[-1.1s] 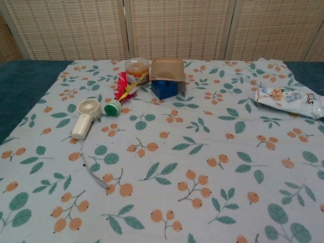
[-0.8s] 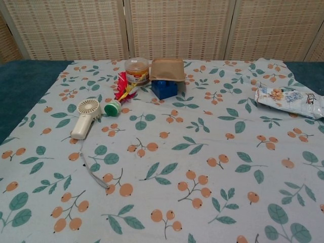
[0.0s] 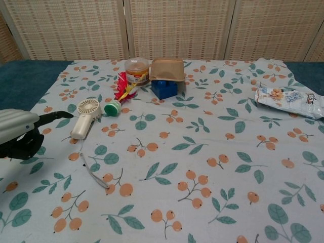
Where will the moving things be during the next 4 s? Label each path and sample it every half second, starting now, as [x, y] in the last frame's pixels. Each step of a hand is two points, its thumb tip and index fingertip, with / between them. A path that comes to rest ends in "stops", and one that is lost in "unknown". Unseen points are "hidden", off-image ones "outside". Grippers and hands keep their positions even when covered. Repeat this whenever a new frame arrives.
five-fingered robot hand: [42, 137]/[73, 116] [52, 132]/[79, 114] [57, 132]/[82, 115] [57, 133]/[83, 115] [58, 132]/[83, 115] [59, 134]/[84, 115] [57, 135]/[83, 116] [37, 113]/[62, 96] [0, 71]/[21, 53]

